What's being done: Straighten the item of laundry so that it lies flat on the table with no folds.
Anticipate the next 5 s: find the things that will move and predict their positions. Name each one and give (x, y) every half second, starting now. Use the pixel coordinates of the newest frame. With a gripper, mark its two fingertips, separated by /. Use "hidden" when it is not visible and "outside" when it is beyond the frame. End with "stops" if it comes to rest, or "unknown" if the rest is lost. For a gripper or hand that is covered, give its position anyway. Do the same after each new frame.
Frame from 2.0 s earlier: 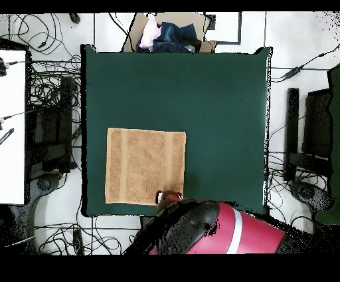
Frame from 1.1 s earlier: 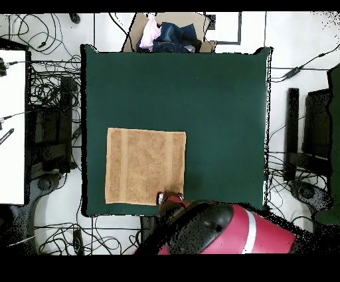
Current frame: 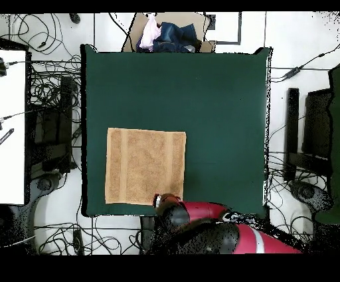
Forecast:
gripper: (164, 197)/(164, 197) (157, 197)/(157, 197) (157, 197)/(157, 197) (156, 203)/(156, 203) (159, 201)/(159, 201) (162, 198)/(162, 198) (175, 190)/(175, 190) (189, 183)/(189, 183) stops

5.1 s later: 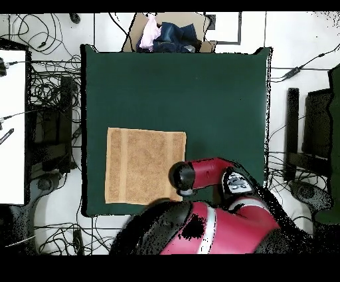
gripper: (189, 182)/(189, 182) (189, 182)/(189, 182) (188, 183)/(188, 183) (172, 188)/(172, 188) (157, 195)/(157, 195) (153, 200)/(153, 200) (152, 197)/(152, 197) (148, 190)/(148, 190) (145, 187)/(145, 187) (145, 185)/(145, 185) (140, 187)/(140, 187)

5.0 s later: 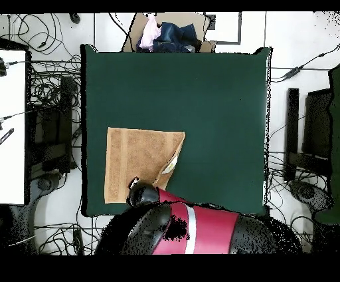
tan towel: (141, 165) (144, 169) (146, 171) (147, 171) (148, 172) stops
gripper: (140, 187)/(140, 187) (148, 191)/(148, 191) (151, 193)/(151, 193) (154, 197)/(154, 197) (162, 206)/(162, 206) (172, 194)/(172, 194) (171, 190)/(171, 190) (165, 189)/(165, 189) (160, 192)/(160, 192) (163, 188)/(163, 188) (173, 175)/(173, 175)

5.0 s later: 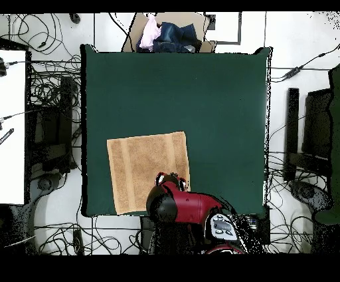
gripper: (173, 175)/(173, 175) (178, 172)/(178, 172) (173, 188)/(173, 188) (170, 193)/(170, 193) (170, 193)/(170, 193) (171, 193)/(171, 193) (171, 193)/(171, 193) (174, 192)/(174, 192) (173, 191)/(173, 191) (166, 189)/(166, 189) (174, 192)/(174, 192)

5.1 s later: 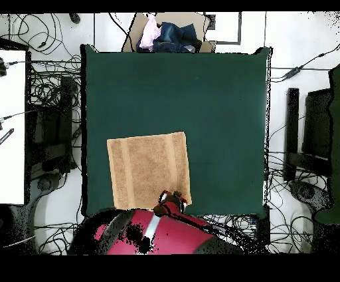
gripper: (176, 193)/(176, 193) (174, 191)/(174, 191) (166, 191)/(166, 191) (162, 188)/(162, 188) (159, 186)/(159, 186) (176, 188)/(176, 188) (198, 199)/(198, 199) (199, 199)/(199, 199) (196, 197)/(196, 197) (193, 198)/(193, 198) (187, 199)/(187, 199)

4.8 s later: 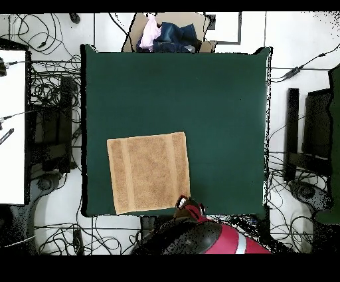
gripper: (190, 198)/(190, 198) (184, 196)/(184, 196) (178, 195)/(178, 195) stops

